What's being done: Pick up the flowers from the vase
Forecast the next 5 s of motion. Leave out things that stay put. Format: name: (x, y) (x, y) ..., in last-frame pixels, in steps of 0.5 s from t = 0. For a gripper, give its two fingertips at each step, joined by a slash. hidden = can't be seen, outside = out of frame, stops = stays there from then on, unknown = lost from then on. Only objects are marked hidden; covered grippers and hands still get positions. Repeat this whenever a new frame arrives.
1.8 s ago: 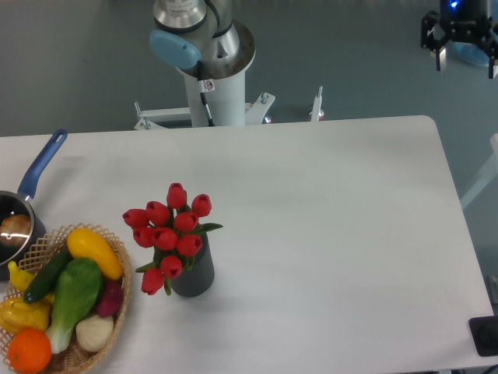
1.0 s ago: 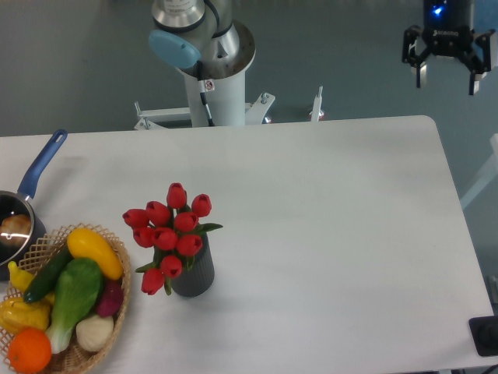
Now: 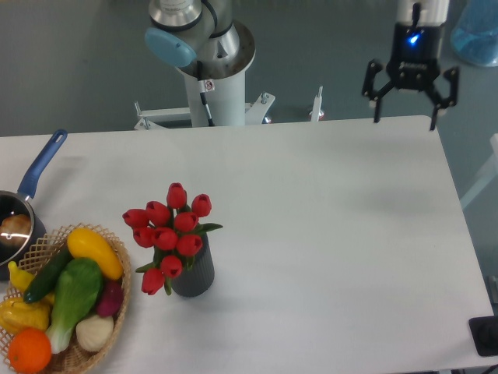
gripper: (428, 129)/(377, 122) (362, 147)/(315, 133) (327, 157)/(280, 140) (287, 172)/(244, 150) (241, 199)/(205, 171) (227, 215)/(193, 183) (226, 223)/(192, 191) (219, 233)/(186, 200) (213, 240)/(180, 205) (199, 247)/(167, 211) (198, 249)/(167, 212)

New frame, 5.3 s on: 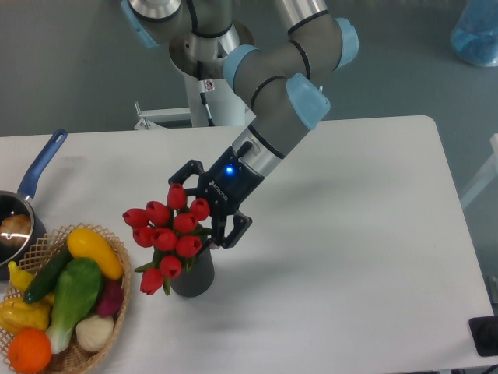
red tulip bouquet: (170, 238) (170, 239) (170, 241) (173, 243) (172, 243) (168, 240) (168, 223) (169, 202) (170, 174) (180, 150) (206, 129)
gripper: (197, 251)/(166, 214) (201, 249)/(173, 217) (195, 248)/(173, 222) (192, 246)/(176, 227) (193, 243)/(181, 229) (187, 237)/(178, 227) (188, 223)/(179, 213) (190, 203)/(179, 192) (188, 183)/(177, 172) (195, 159)/(183, 148) (221, 131)/(208, 120)

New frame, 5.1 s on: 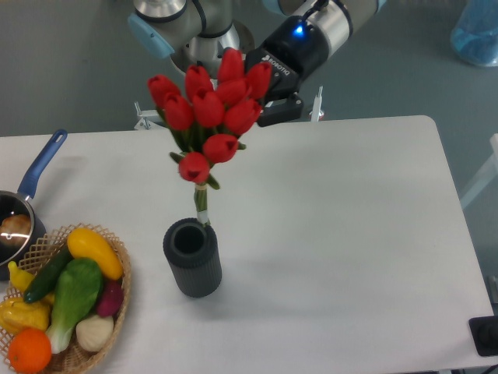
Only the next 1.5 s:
red tulip bouquet: (209, 126) (270, 124) (304, 128) (307, 132)
gripper: (225, 129)/(212, 119) (293, 125)/(278, 116) (316, 137)/(301, 128) (316, 137)/(301, 129)

